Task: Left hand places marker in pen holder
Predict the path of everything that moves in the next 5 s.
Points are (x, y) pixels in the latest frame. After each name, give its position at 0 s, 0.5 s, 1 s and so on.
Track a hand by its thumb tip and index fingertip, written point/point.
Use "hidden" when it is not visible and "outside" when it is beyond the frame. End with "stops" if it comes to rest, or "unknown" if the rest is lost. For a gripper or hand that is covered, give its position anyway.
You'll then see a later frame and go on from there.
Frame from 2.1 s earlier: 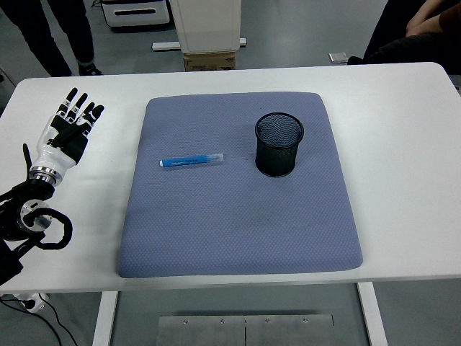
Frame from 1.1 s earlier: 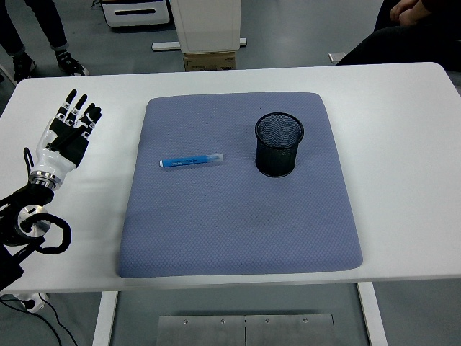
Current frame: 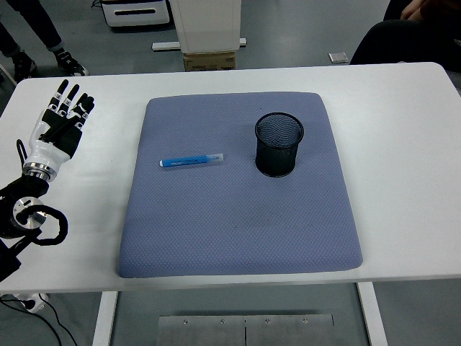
black and white robot hand: (91, 98)/(66, 80) (116, 101)/(92, 67) (145, 123)/(131, 73) (158, 146)/(168, 87) (177, 141)/(191, 80) (176, 169)/(202, 116) (183, 182)/(216, 133) (179, 185)/(212, 141) (183, 181)/(210, 154) (188, 175)/(207, 162) (191, 172)/(205, 167)

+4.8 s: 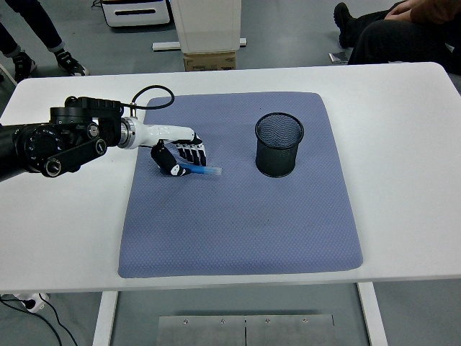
blue marker: (190, 168) (192, 169) (192, 168) (195, 160) (199, 150) (204, 138) (210, 120) (220, 99) (258, 85) (286, 95) (294, 92)
black and white robot hand: (190, 172)/(205, 166) (193, 173)/(205, 169) (194, 172)/(205, 170) (195, 164)/(205, 162) (201, 153)/(208, 151) (206, 141)/(213, 138) (213, 123)/(219, 120) (223, 101)/(230, 97) (259, 86)/(265, 81) (285, 95)/(291, 89) (290, 93)/(294, 86)

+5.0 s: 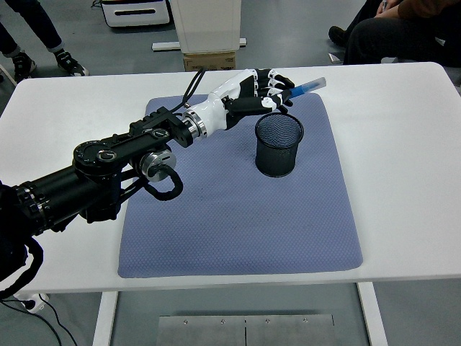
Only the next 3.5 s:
blue marker: (294, 92) (302, 93) (307, 96) (308, 96) (303, 111) (273, 146) (283, 140) (283, 140)
black and white robot hand: (290, 93)/(294, 86) (297, 94)/(301, 86) (302, 97)/(306, 90) (303, 97)/(306, 90) (302, 102)/(308, 87) (300, 102)/(306, 84) (266, 87)/(249, 33) (180, 74)/(155, 32)

